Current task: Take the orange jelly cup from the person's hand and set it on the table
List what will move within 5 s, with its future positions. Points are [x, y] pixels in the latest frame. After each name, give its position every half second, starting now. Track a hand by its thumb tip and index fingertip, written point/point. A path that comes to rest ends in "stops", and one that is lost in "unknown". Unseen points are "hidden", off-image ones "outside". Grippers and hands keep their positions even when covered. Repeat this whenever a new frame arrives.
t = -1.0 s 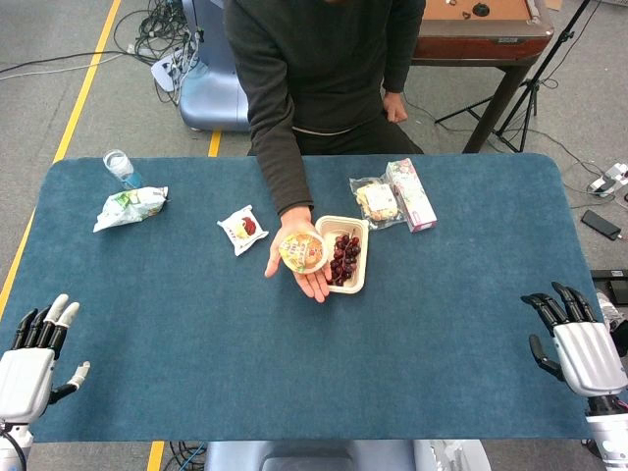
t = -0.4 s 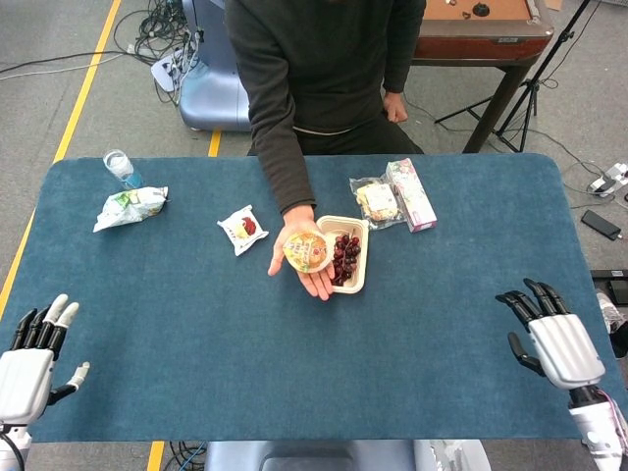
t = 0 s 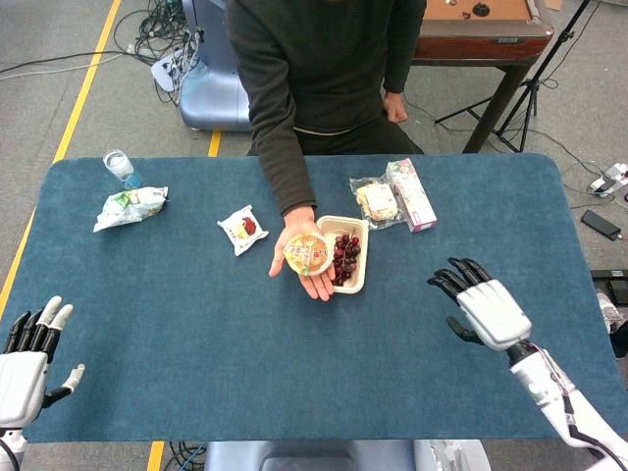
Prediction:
orange jelly cup: [308, 254] [308, 256] [308, 256] [307, 257] [319, 254] [371, 249] [404, 265] [409, 273] [407, 270] [406, 269] [400, 271]
left robot hand: [81, 366]/[71, 306] [81, 366]/[71, 306] [80, 368]/[68, 308] [75, 369]/[63, 309] [74, 370]/[62, 310] [76, 370]/[64, 310] [78, 372]/[67, 312] [78, 373]/[68, 313] [78, 372]/[69, 312] [81, 367]/[71, 308] [91, 360]/[82, 301]
right robot hand: [449, 318]/[428, 282] [380, 307]/[346, 253] [325, 289]/[289, 235] [303, 280]/[274, 233] [311, 272]/[296, 241] [361, 266]/[346, 234] [393, 279]/[381, 252] [399, 287]/[384, 257] [412, 282]/[392, 244] [456, 289]/[438, 246] [517, 320]/[505, 271]
human hand on the left: [271, 276]/[315, 298] [271, 277]/[315, 299] [271, 278]/[314, 299] [268, 277]/[312, 298] [268, 276]/[312, 295] [269, 275]/[313, 294] [263, 274]/[306, 294] [261, 274]/[303, 293] [263, 273]/[305, 290] stops

